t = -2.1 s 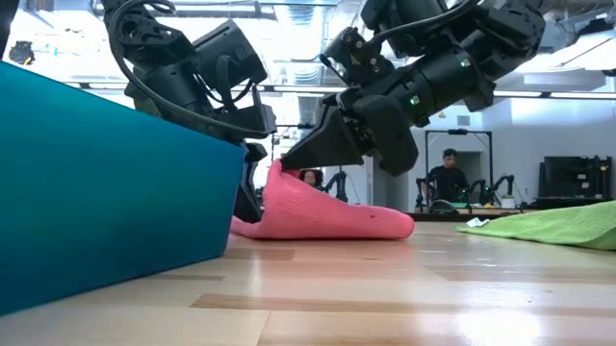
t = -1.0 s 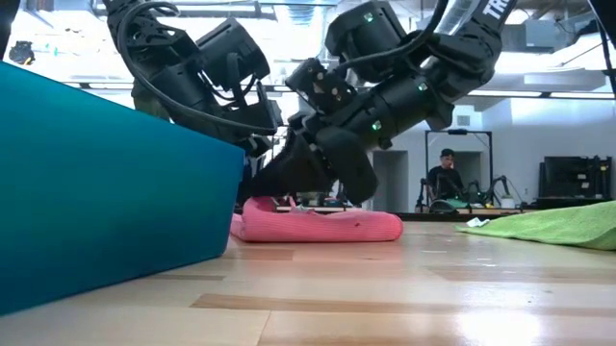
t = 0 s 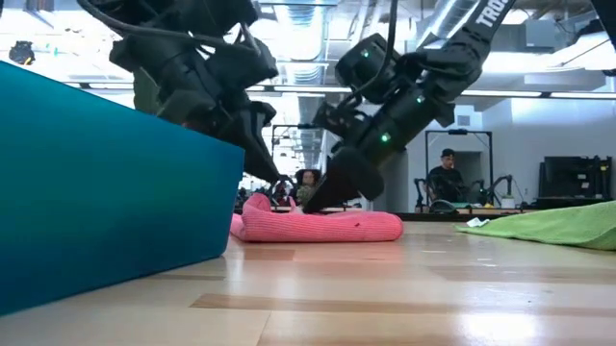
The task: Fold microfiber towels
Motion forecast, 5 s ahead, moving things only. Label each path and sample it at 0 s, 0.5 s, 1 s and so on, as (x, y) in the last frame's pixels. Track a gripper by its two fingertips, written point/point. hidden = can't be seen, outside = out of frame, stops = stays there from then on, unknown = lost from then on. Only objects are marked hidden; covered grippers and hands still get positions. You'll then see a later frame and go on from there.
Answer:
pink microfiber towel: (316, 226) (314, 226) (313, 226) (320, 226) (329, 226) (328, 226) (325, 226) (322, 226) (319, 226) (316, 226) (313, 226)
robot's left gripper: (276, 180)/(276, 180) (267, 208)/(267, 208) (239, 226)/(239, 226) (259, 212)/(259, 212) (276, 197)/(276, 198) (283, 231)/(283, 232) (287, 189)/(287, 189) (278, 209)/(278, 210) (264, 228)/(264, 229) (270, 205)/(269, 205) (267, 225)/(267, 225)
robot's right gripper: (303, 209)/(305, 203) (314, 228)/(315, 221) (323, 241)/(326, 234) (334, 216)/(336, 210) (337, 178)/(340, 175) (351, 228)/(354, 223) (352, 171)/(352, 169) (359, 224)/(357, 223) (346, 172)/(345, 173) (329, 237)/(328, 235) (332, 237)/(330, 235)

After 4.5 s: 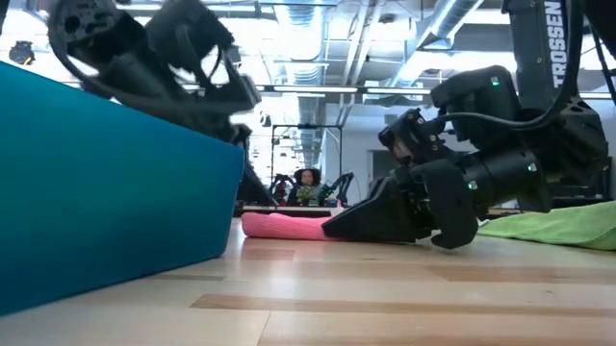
pink microfiber towel: (316, 226) (313, 226) (311, 227) (309, 227) (309, 227) (309, 227) (309, 225) (313, 214) (316, 203) (318, 203) (317, 214)
blue plastic bin: (106, 189) (99, 190) (93, 190) stops
robot's left gripper: (270, 205)/(269, 205) (267, 225)/(267, 225) (258, 224)/(258, 225) (285, 142)/(287, 142) (278, 203)/(287, 202) (274, 225)/(282, 223) (295, 215)/(295, 215) (296, 185)/(296, 185) (285, 150)/(285, 150) (268, 186)/(268, 186) (267, 183)/(267, 183)
robot's right gripper: (329, 237)/(328, 235) (332, 237)/(330, 235) (338, 179)/(339, 180) (345, 190)/(359, 192) (346, 218)/(364, 218) (350, 227)/(365, 226) (351, 219)/(352, 219) (348, 184)/(349, 184) (351, 171)/(351, 171) (363, 176)/(363, 175) (381, 186)/(377, 184)

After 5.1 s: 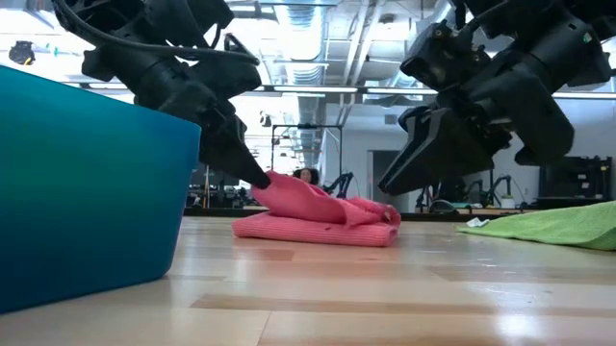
robot's left gripper: (266, 184)/(266, 184) (254, 185)/(254, 185) (244, 187)/(242, 187) (260, 158)/(237, 158) (268, 201)/(266, 202) (259, 237)/(259, 237) (273, 156)/(273, 156) (263, 227)/(263, 227) (267, 197)/(267, 197) (267, 153)/(267, 153) (256, 187)/(255, 187)
robot's right gripper: (387, 190)/(380, 186) (349, 172)/(347, 173) (354, 241)/(352, 235) (356, 243)/(353, 237) (358, 245)/(355, 239) (332, 166)/(333, 163) (336, 240)/(340, 234) (337, 234)/(340, 228) (365, 174)/(370, 174) (397, 177)/(422, 203) (338, 205)/(371, 240)

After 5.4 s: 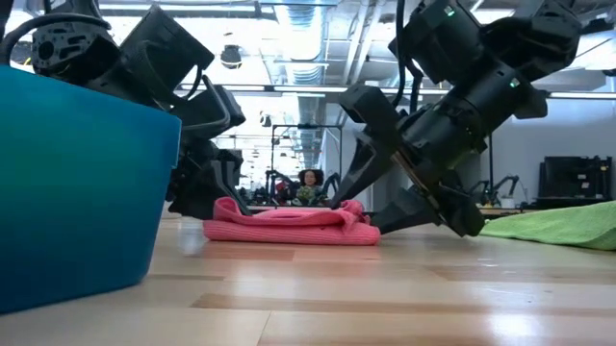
pink microfiber towel: (292, 224) (296, 224) (300, 191) (273, 121) (149, 58) (34, 48) (10, 56) (25, 62) (40, 63) stops
robot's left gripper: (250, 233)/(250, 233) (258, 224)/(258, 224) (249, 143)/(249, 143) (201, 45)/(201, 45) (186, 25)/(186, 24) (165, 22)/(165, 22) (157, 21)/(156, 20) (153, 18)/(152, 17) (151, 22)/(151, 21) (200, 17)/(193, 8) (267, 67)/(249, 49)
robot's right gripper: (337, 221)/(368, 249) (357, 241)/(361, 244) (338, 171)/(339, 171) (298, 73)/(298, 74) outside outside outside outside outside/(145, 26) (474, 37)/(498, 48) outside

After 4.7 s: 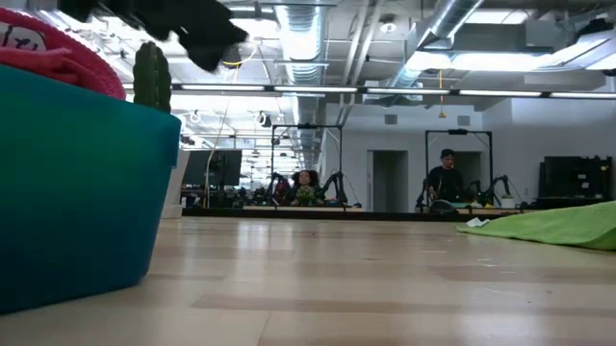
green microfiber towel: (563, 227) (563, 227) (563, 227) (563, 227) (552, 204) (503, 178) (437, 189) (402, 185) (387, 185) (387, 192) (383, 211)
robot's left gripper: (245, 34)/(230, 16) (267, 77)/(247, 59) (262, 69)/(240, 48) (262, 68)/(240, 47) (264, 25)/(234, 2) outside (274, 12)/outside (274, 6)/outside outside outside (260, 14)/(260, 14)
robot's right gripper: outside outside outside outside outside (373, 62)/(373, 62) (289, 22)/(289, 23) outside outside outside outside

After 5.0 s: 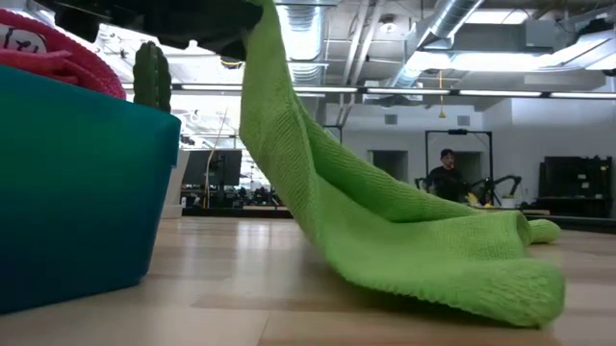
green microfiber towel: (383, 211) (381, 210) (377, 217) (383, 182) (363, 134) (322, 121) (313, 129) (319, 149) (307, 154) (296, 144) (298, 136)
robot's left gripper: (260, 14)/(260, 14) (265, 20)/(265, 20) (261, 31)/(261, 31) (259, 31)/(259, 31) outside outside (250, 32)/(250, 32) (267, 76)/(267, 76) (242, 91)/(242, 91) (242, 19)/(242, 19) (258, 11)/(258, 11)
robot's right gripper: outside (450, 137)/(457, 152) (530, 319)/(501, 261) (477, 295)/(476, 290) outside outside (375, 40)/(375, 40) (369, 59)/(369, 59) (362, 67)/(362, 67) (377, 40)/(377, 40) (363, 43)/(363, 43)

